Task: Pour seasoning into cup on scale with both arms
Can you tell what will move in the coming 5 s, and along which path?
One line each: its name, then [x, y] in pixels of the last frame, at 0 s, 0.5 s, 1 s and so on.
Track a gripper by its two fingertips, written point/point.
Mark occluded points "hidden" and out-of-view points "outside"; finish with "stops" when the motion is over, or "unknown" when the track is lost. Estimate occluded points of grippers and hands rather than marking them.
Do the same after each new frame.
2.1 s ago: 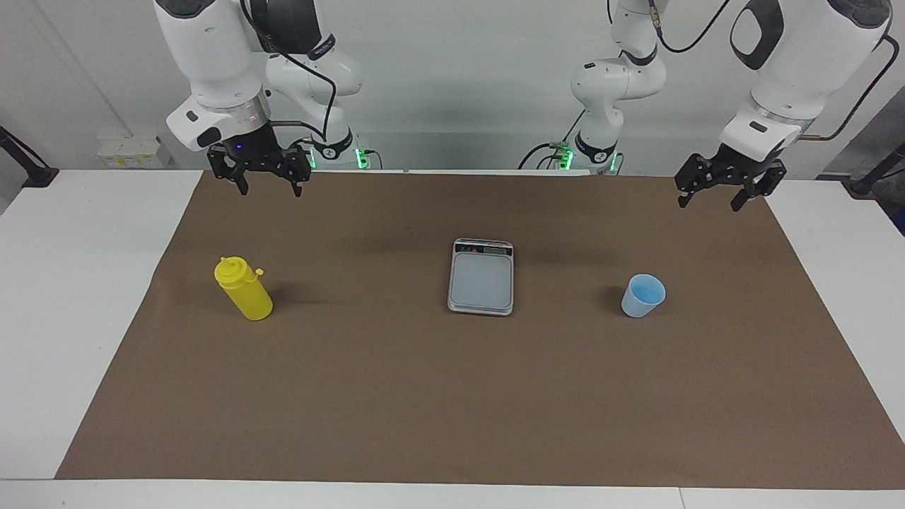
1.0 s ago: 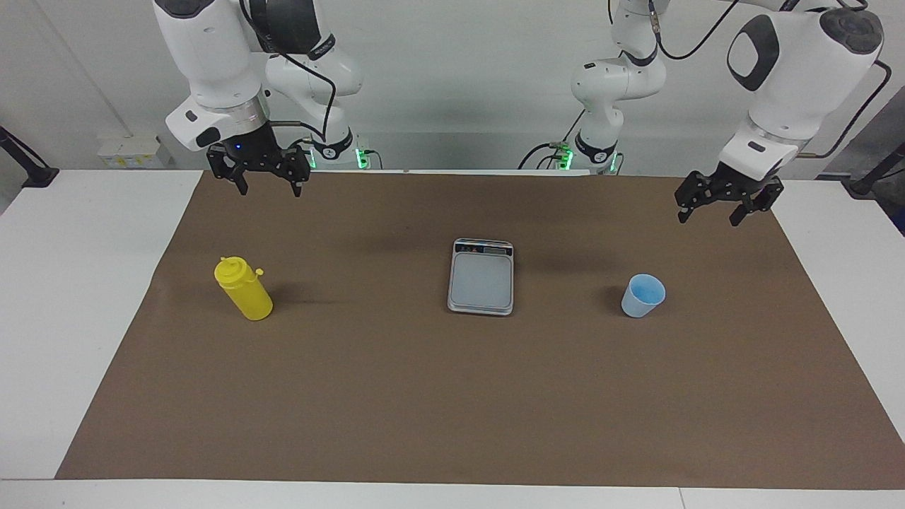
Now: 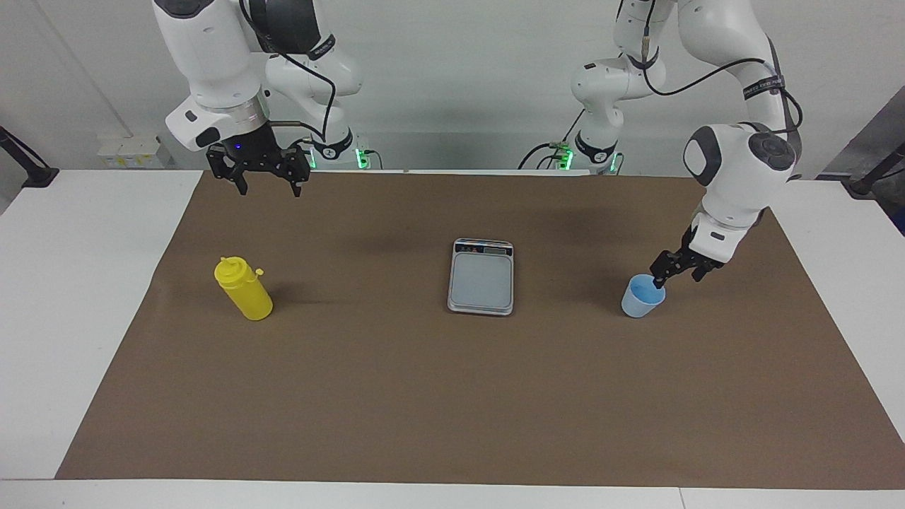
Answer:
blue plastic cup: [643, 296] [643, 296] [643, 296] [653, 297] [578, 278] [514, 267] [492, 267] [486, 268] stops
robot's left gripper: [659, 287]/[694, 278] [649, 294]/[681, 284] [656, 296]/[665, 293] [667, 295]/[669, 295] [590, 281]/[592, 281] [519, 270]/[520, 270] [502, 268]/[504, 268] [499, 272]/[505, 272] [508, 276]/[544, 273] [597, 259]/[642, 257] [664, 228]/[714, 229]
robot's right gripper: [248, 192]/[297, 194] [248, 192]/[297, 194] [248, 192]/[297, 194] [248, 192]/[297, 194] [248, 192]/[297, 194] [248, 192]/[297, 194] [247, 192]/[296, 194] [240, 193]/[289, 195] [231, 197]/[268, 213] [202, 220]/[215, 246] [195, 257]/[198, 288]

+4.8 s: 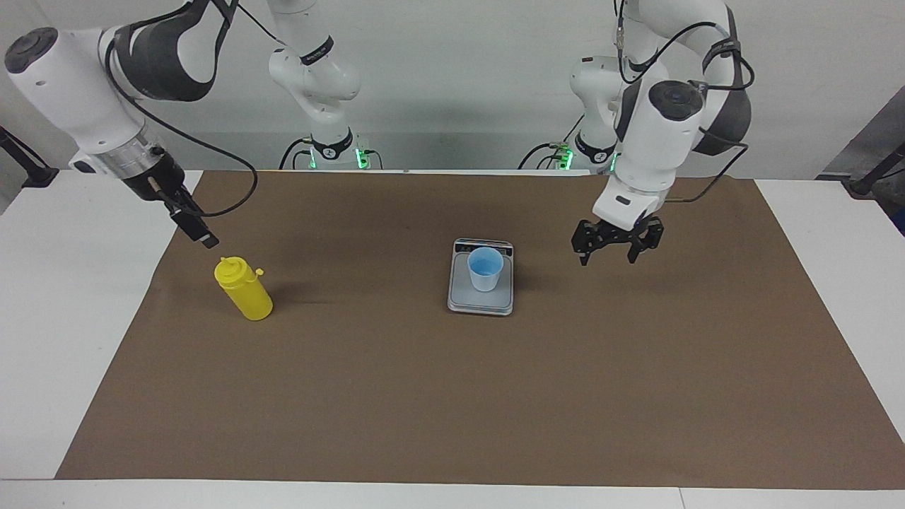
yellow squeeze bottle: [245, 288] [245, 288] [245, 288] [247, 286] [259, 282] [294, 282] [352, 287] [405, 288] [436, 297] [436, 307] [447, 309]
robot's left gripper: [639, 240]/[687, 239] [685, 221]/[735, 222] [687, 215]/[737, 217] stops
robot's right gripper: [193, 242]/[198, 272] [205, 266]/[207, 299] [232, 272]/[233, 307] [246, 268]/[247, 302] [254, 273]/[253, 297] [294, 272]/[290, 295] [352, 277]/[347, 300] [408, 275]/[410, 294] [432, 287]/[442, 302] [431, 302]/[445, 312] [444, 300]/[463, 306]

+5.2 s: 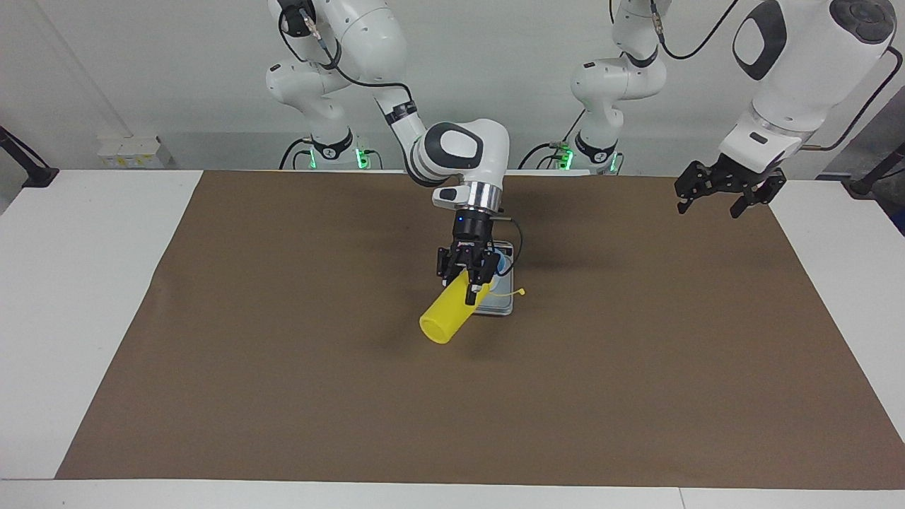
yellow squeeze bottle: [455, 307] [456, 306] [460, 301] [461, 290] [453, 282] [422, 288] [392, 291] [367, 291] [328, 286] [290, 288] [284, 288]
robot's right gripper: [449, 300]/[468, 304] [449, 302]/[470, 304] [454, 299]/[475, 300] [455, 281]/[471, 283] [446, 274]/[453, 283] [416, 284]/[415, 299] [375, 284]/[369, 304] [324, 278]/[319, 298] [302, 276]/[296, 298] [263, 267]/[255, 299] [234, 259]/[247, 283]

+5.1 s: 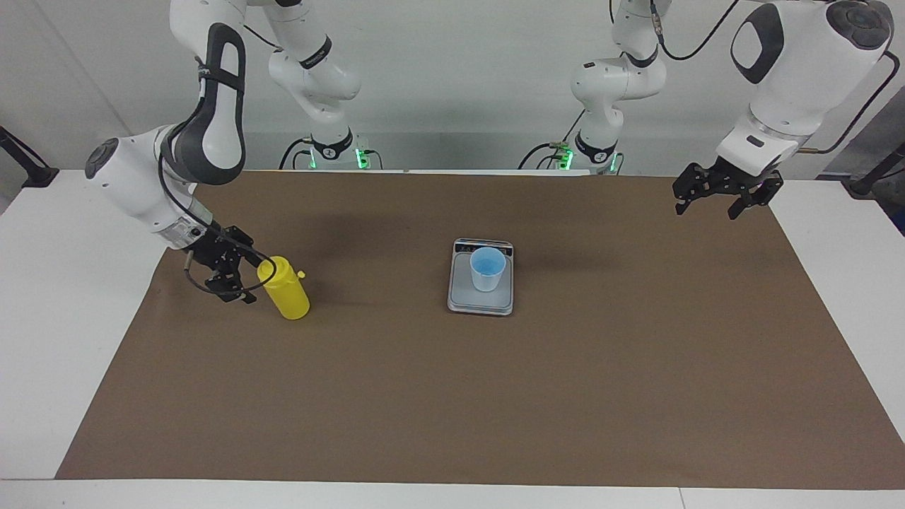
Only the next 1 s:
robot's right gripper: [231, 257]/[247, 280] [248, 235]/[284, 246] [261, 202]/[306, 211]

